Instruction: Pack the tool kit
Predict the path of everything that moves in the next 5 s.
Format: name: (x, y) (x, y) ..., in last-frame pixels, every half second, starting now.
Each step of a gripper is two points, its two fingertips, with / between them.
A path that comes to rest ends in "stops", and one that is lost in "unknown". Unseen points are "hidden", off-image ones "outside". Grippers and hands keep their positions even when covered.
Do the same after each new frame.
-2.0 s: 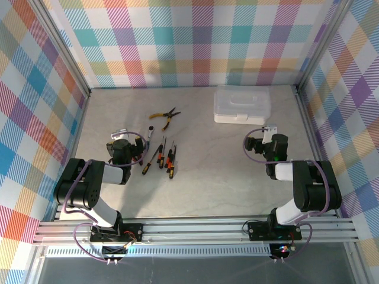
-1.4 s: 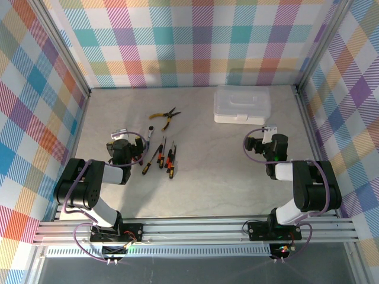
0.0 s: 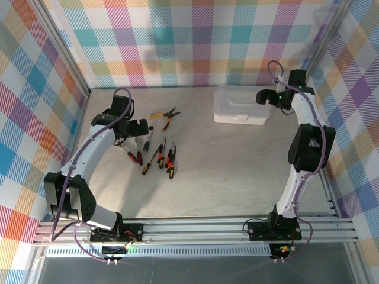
clear plastic toolbox: (242, 105) (242, 105) (242, 105) (239, 112) (234, 124) (229, 135) (232, 133) (235, 136) (236, 137) (236, 137) (233, 134)
robot's left gripper: (121, 132)/(143, 129) (131, 136)/(152, 135) (134, 137)/(155, 136) (135, 137)/(156, 136) (150, 137)/(170, 136) (179, 145)/(197, 147) (183, 142)/(201, 143) (192, 123)/(211, 125) (194, 121)/(212, 122) (185, 133)/(203, 132) (188, 136)/(205, 134)
robot's right gripper: (258, 100)/(275, 103) (248, 121)/(265, 124) (255, 92)/(274, 94) (251, 102)/(269, 103) (241, 120)/(259, 124) (241, 120)/(261, 121) (226, 116)/(243, 111) (233, 128)/(251, 126) (233, 126)/(251, 126) (233, 129)/(250, 128) (234, 126)/(248, 127)

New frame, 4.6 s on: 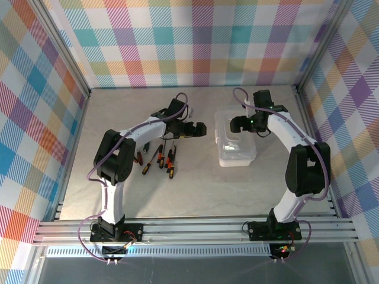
clear plastic toolbox: (236, 137) (232, 134) (227, 133) (219, 134) (217, 134) (217, 134) (217, 133) (219, 132) (219, 130) stops
robot's left gripper: (188, 135)/(204, 133) (186, 135)/(203, 134) (183, 130)/(200, 130) (181, 129)/(199, 130) (181, 129)/(199, 130) (196, 120)/(212, 119) (205, 125)/(220, 121) (209, 123)/(223, 118) (210, 120)/(222, 115) (210, 119)/(221, 115) (214, 117)/(222, 115)
robot's right gripper: (233, 129)/(249, 128) (236, 125)/(248, 126) (232, 127)/(239, 132) (230, 128)/(235, 135) (231, 130)/(238, 138) (233, 114)/(244, 119) (225, 120)/(232, 123) (225, 119)/(228, 120) (226, 116)/(227, 116) stops

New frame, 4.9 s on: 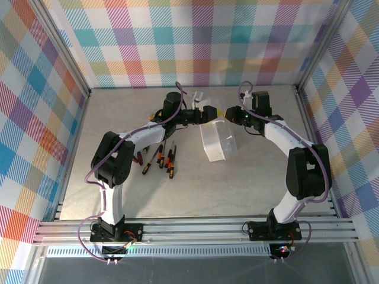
clear plastic toolbox: (217, 129) (215, 129) (214, 129) (219, 131) (223, 134) stops
robot's left gripper: (215, 117)/(222, 115) (212, 118)/(218, 118) (206, 120)/(212, 121) (202, 134)/(211, 132) (197, 140)/(207, 137) (182, 130)/(198, 129) (177, 134)/(194, 133) (179, 135)/(195, 134) (192, 123)/(205, 119) (206, 118)/(217, 113) (214, 113)/(224, 108)
robot's right gripper: (224, 115)/(226, 116) (223, 115)/(224, 116) (216, 114)/(218, 114) (210, 120)/(211, 120) (210, 119)/(222, 119) (219, 125)/(237, 120) (223, 125)/(235, 122) (226, 124)/(238, 124) (231, 121)/(240, 124) (230, 121)/(238, 126) (229, 122)/(239, 127)

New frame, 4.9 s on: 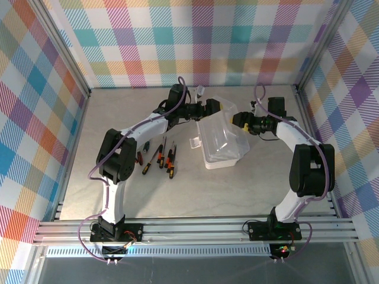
clear plastic toolbox: (223, 133) (223, 132) (224, 132) (225, 132) (225, 132) (225, 132) (225, 132) (226, 133) (227, 133) (229, 133) (236, 135)
robot's left gripper: (212, 114)/(223, 109) (219, 107)/(229, 102) (227, 103)/(237, 98) (227, 103)/(237, 98) (202, 103)/(217, 101) (180, 136)/(198, 135) (189, 134)/(205, 133) (188, 139)/(204, 138) stops
robot's right gripper: (230, 122)/(238, 126) (239, 111)/(255, 113) (229, 127)/(249, 122) (229, 134)/(249, 127) (232, 132)/(248, 127) (233, 132)/(249, 127) (233, 133)/(249, 128) (234, 132)/(250, 128) (238, 129)/(260, 124) (248, 129)/(272, 124) (264, 132)/(288, 129)

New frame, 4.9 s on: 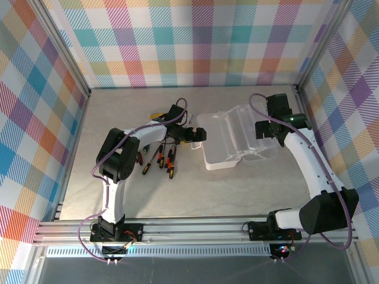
yellow-handled pliers: (166, 117) hidden (166, 117) (166, 117) (166, 117) (166, 117) (166, 115) (168, 116) (178, 117) (191, 115) (194, 114)
robot's left gripper: (189, 141)/(205, 139) (183, 135)/(200, 134) (145, 130)/(165, 128) (143, 111)/(161, 114) (150, 108)/(164, 116) (151, 111)/(162, 118) (155, 116)/(158, 118) (158, 123)/(158, 123) (168, 120)/(168, 120) (181, 122)/(181, 122) (186, 124)/(186, 124)
robot's right gripper: (263, 131)/(287, 128) (252, 128)/(275, 126) (222, 129)/(240, 124) (214, 131)/(232, 127) (214, 132)/(231, 128) (214, 133)/(232, 128) (214, 133)/(232, 129) (214, 133)/(232, 128) (207, 131)/(223, 127) (196, 129)/(206, 127) (196, 124)/(203, 123)

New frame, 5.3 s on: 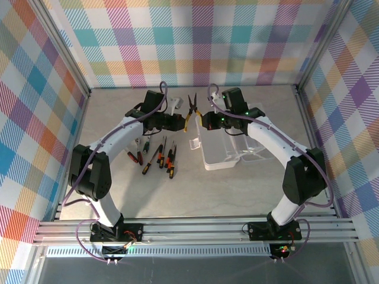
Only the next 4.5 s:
yellow-handled pliers: (193, 112) (203, 117) (209, 129) (208, 135) (205, 136) (205, 138) (208, 143) (212, 146) stops
robot's left gripper: (186, 124)/(186, 124) (164, 118)/(182, 122) (145, 126)/(166, 128) (147, 127)/(167, 129) (148, 127)/(168, 129) (148, 126)/(168, 128) (149, 126)/(169, 128) (144, 125)/(164, 127) (135, 116)/(156, 116) (117, 141)/(134, 134)
robot's right gripper: (201, 123)/(201, 122) (213, 126)/(214, 126) (221, 137)/(222, 136) (215, 141)/(216, 141) (213, 142)/(214, 142) (213, 143)/(214, 142) (213, 144)/(216, 144) (206, 142)/(216, 140) (193, 133)/(211, 128) (190, 140)/(206, 134)

